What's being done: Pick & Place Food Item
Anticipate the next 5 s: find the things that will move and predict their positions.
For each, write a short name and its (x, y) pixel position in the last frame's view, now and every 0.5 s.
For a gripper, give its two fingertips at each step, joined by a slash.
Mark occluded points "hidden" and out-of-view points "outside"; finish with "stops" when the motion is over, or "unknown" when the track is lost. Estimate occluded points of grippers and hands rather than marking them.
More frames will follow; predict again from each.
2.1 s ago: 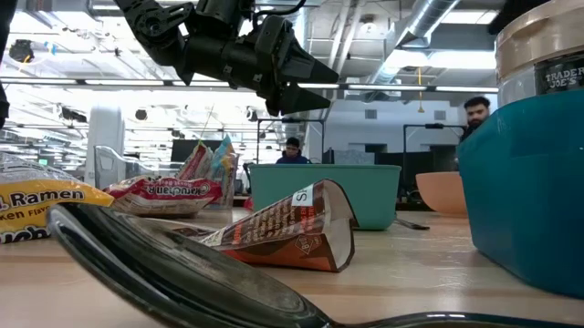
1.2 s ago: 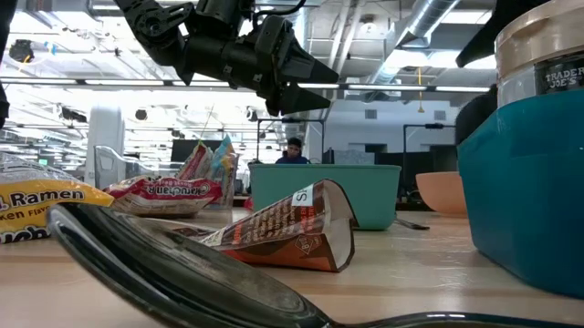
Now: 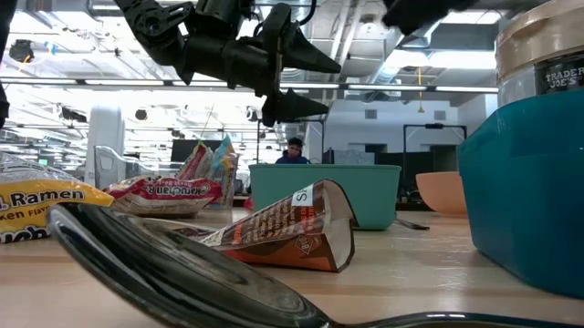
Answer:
robot's left gripper: (329, 108)/(340, 70) (329, 108)/(340, 70) (325, 111)/(339, 75) (275, 73)/(295, 44) (235, 64)/(260, 28) (212, 79)/(226, 20) (137, 131)/(155, 112) (113, 145)/(129, 135) (106, 167)/(118, 159) (112, 171)/(120, 166) (108, 175)/(118, 171)
robot's right gripper: (386, 27)/(385, 27) (392, 27)/(392, 27) (385, 41)/(385, 41) (392, 55)/(392, 55) (393, 62)/(393, 62) stops

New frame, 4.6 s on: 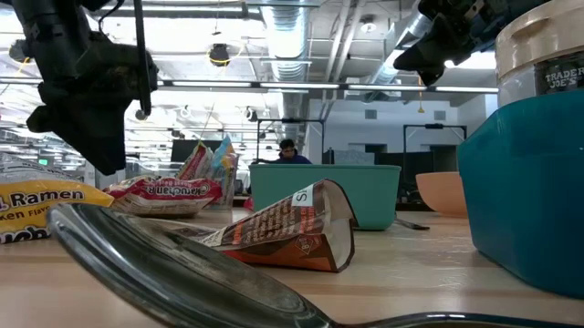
robot's left gripper: (111, 173)/(119, 169) (109, 176)/(119, 170) (161, 146)/(171, 129) (204, 55)/(204, 54) (164, 131)/(164, 131) (115, 170)/(115, 170) (114, 170)/(117, 169) (124, 172)/(138, 169) (122, 184)/(134, 184) (111, 201)/(122, 204) (113, 171)/(120, 170)

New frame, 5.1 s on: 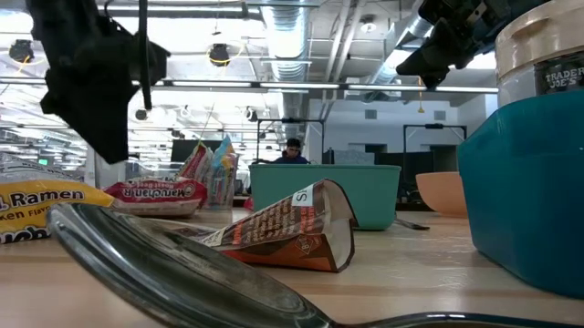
red ramen packet: (156, 197) (156, 197) (156, 197) (156, 197) (156, 197) (157, 196) (159, 196) (161, 196) (169, 186) (178, 176) (163, 151)
robot's left gripper: (115, 161)/(122, 159) (89, 169)/(95, 168) (63, 169)/(71, 168) (96, 158)/(97, 157) (96, 172)/(96, 175) (90, 195)/(90, 203) (98, 188)/(99, 192) (102, 189)/(102, 189) (102, 188)/(102, 188) (141, 141)/(141, 141) (161, 95)/(161, 95)

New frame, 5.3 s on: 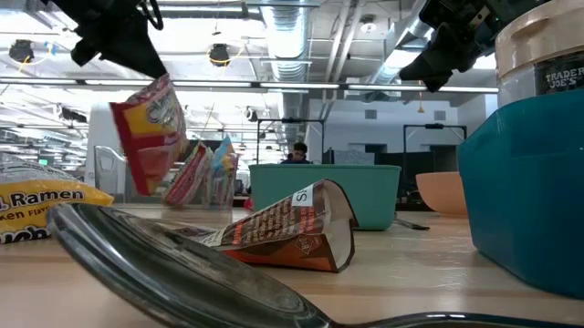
red ramen packet: (151, 134) (175, 104) (162, 93) (159, 105) (159, 118) (159, 131) (163, 142) (169, 153) (172, 163) (175, 169) (176, 169)
robot's left gripper: (168, 76)/(168, 76) (170, 46)/(170, 46) (167, 47)/(167, 47) (160, 60)/(160, 60) (160, 73)/(160, 73) (162, 89)/(162, 89) (172, 104)/(172, 104) (170, 112)/(170, 112) (177, 121)/(177, 121) (186, 132)/(186, 132) (192, 131)/(192, 131)

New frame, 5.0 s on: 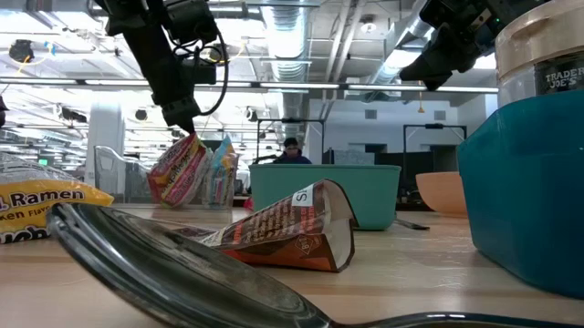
red ramen packet: (176, 169) (176, 170) (176, 171) (160, 181) (150, 187) stops
robot's left gripper: (192, 131)/(192, 131) (194, 135)/(194, 135) (194, 135)/(195, 137) (193, 134)/(196, 138) (195, 134)/(198, 137) (210, 102)/(212, 101) (227, 39)/(227, 39) outside outside (128, 81)/(129, 80) (111, 147)/(110, 146)

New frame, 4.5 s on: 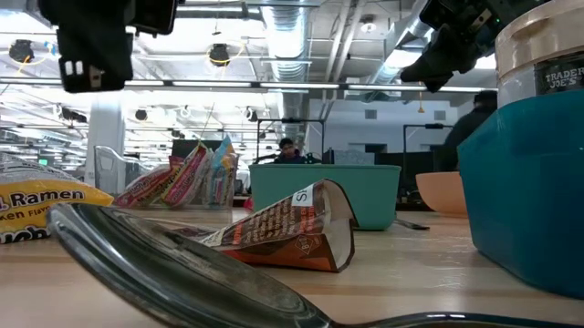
robot's left gripper: (128, 81)/(129, 80) (111, 147)/(110, 146) (118, 144)/(118, 143) (186, 84)/(186, 84) outside (94, 75)/(94, 75) (91, 145)/(91, 145) (105, 161)/(101, 159) (123, 170)/(105, 160) (98, 204)/(77, 200) (92, 211)/(76, 210)

